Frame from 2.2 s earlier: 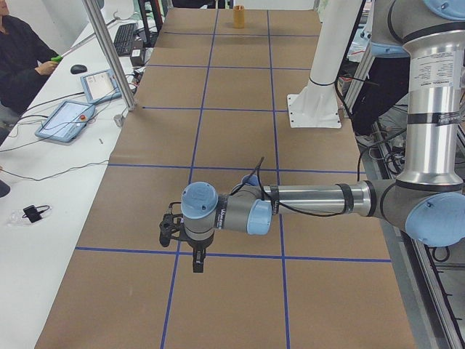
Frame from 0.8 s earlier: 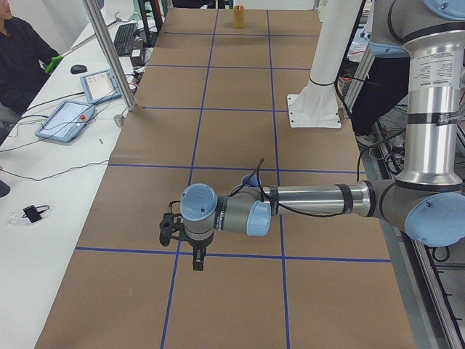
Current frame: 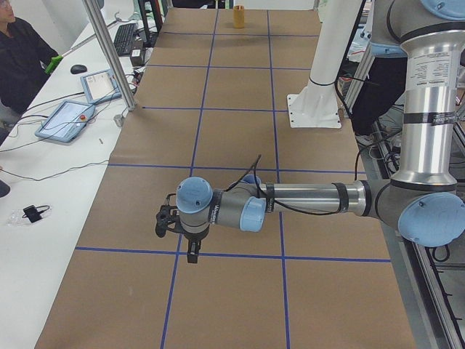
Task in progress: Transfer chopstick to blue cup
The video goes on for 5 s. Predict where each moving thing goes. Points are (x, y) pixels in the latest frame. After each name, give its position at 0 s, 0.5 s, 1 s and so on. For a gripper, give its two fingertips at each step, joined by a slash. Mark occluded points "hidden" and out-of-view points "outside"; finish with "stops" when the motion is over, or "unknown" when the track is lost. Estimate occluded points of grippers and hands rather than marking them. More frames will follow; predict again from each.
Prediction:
robot's left gripper: (195, 257)/(199, 231) (198, 251)/(203, 226) (208, 234)/(212, 210) (223, 206)/(223, 184) (238, 199)/(237, 179) (245, 200)/(244, 180) (250, 202)/(249, 183) (251, 200)/(250, 187) (249, 188)/(249, 187) (243, 163)/(243, 162) (218, 123)/(218, 122)

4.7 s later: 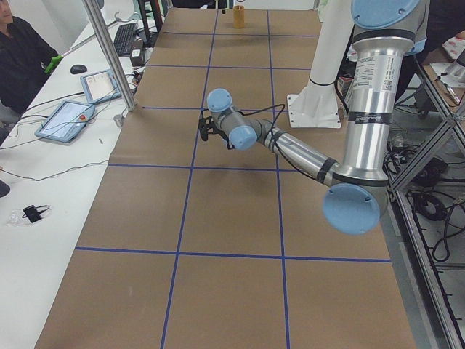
robot's left gripper: (232, 144)/(232, 143) (212, 108)/(212, 107) (208, 99)/(208, 99) (212, 102)/(211, 101) (215, 102)/(215, 101) (218, 104)/(216, 100) (216, 100)/(214, 89) (215, 102)/(212, 89) stops
robot's right gripper: (224, 12)/(226, 7) (224, 13)/(225, 7) (223, 13)/(224, 8) (222, 14)/(223, 9) (222, 14)/(223, 9) (222, 14)/(222, 9) (222, 14)/(222, 9) (224, 8)/(224, 3) outside outside outside

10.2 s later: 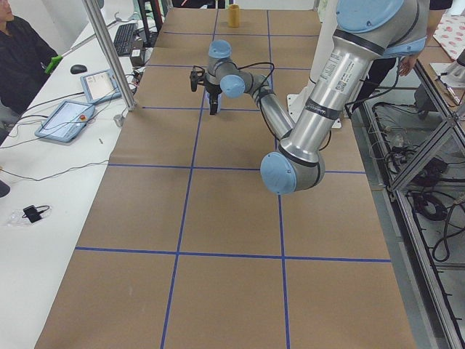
pink chopstick: hidden hidden (200, 28) (211, 50) (217, 63) (222, 76) (222, 84) (220, 89) (220, 93) stops
robot's left gripper: (211, 115)/(211, 100) (203, 125)/(204, 110) (196, 145)/(199, 128) (192, 157)/(196, 139) (191, 162)/(195, 144) (191, 165)/(195, 147) (190, 166)/(194, 148) (189, 168)/(194, 150) (189, 168)/(193, 150) (188, 167)/(193, 148) (186, 171)/(191, 152)
robot's right gripper: outside (211, 1)/(211, 0) (217, 23)/(217, 23) (228, 45)/(228, 44) (236, 62)/(236, 62) (239, 72)/(239, 71) (238, 78)/(238, 77) (235, 82)/(235, 82) (231, 85)/(234, 81) (216, 69)/(222, 64) (202, 45)/(204, 40)

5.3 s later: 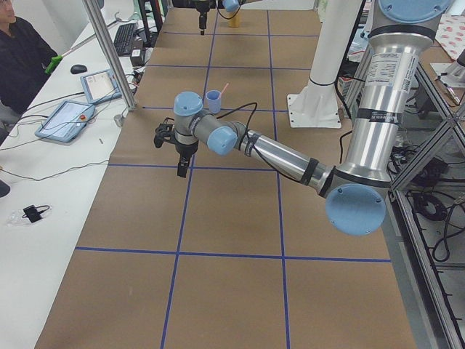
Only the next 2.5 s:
robot's left gripper: (183, 177)/(189, 158) (182, 213)/(191, 193) (195, 246)/(201, 223) (197, 250)/(200, 225) (193, 245)/(196, 220) (192, 246)/(195, 220)
robot's right gripper: (202, 34)/(204, 28) (209, 13)/(209, 7) (225, 9)/(224, 4) stops

